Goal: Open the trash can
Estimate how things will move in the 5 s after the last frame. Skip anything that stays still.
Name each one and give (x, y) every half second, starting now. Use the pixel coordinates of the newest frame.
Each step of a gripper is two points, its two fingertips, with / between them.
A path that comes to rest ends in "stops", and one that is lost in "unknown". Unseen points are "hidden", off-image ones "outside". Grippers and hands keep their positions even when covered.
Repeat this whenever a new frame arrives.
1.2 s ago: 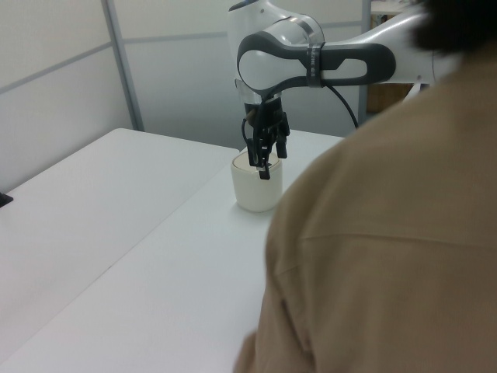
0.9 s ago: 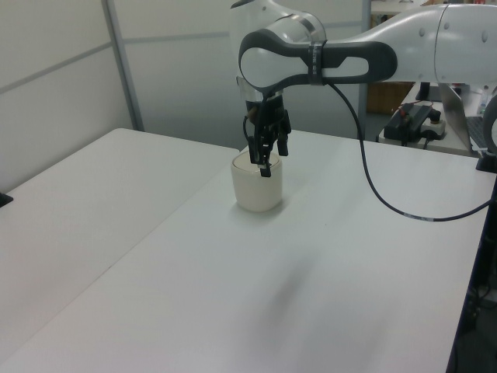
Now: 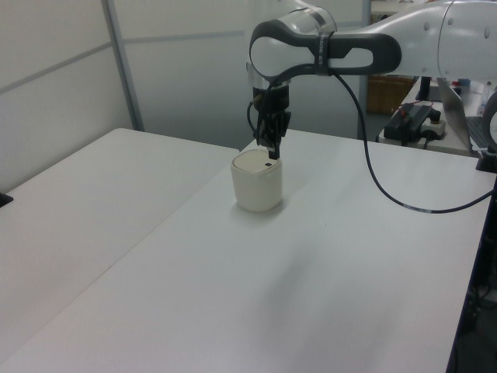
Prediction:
cream trash can lid: (256, 161) (256, 161) (256, 161) (254, 156) (246, 146) (242, 141) stops
black robot gripper: (273, 159)/(276, 156) (262, 145)/(266, 143) (268, 166)/(271, 163) (268, 156)/(271, 154) (266, 148)/(269, 146) (264, 154)/(267, 152) (264, 165)/(268, 161) (263, 177)/(275, 164) (259, 177)/(278, 157) stops

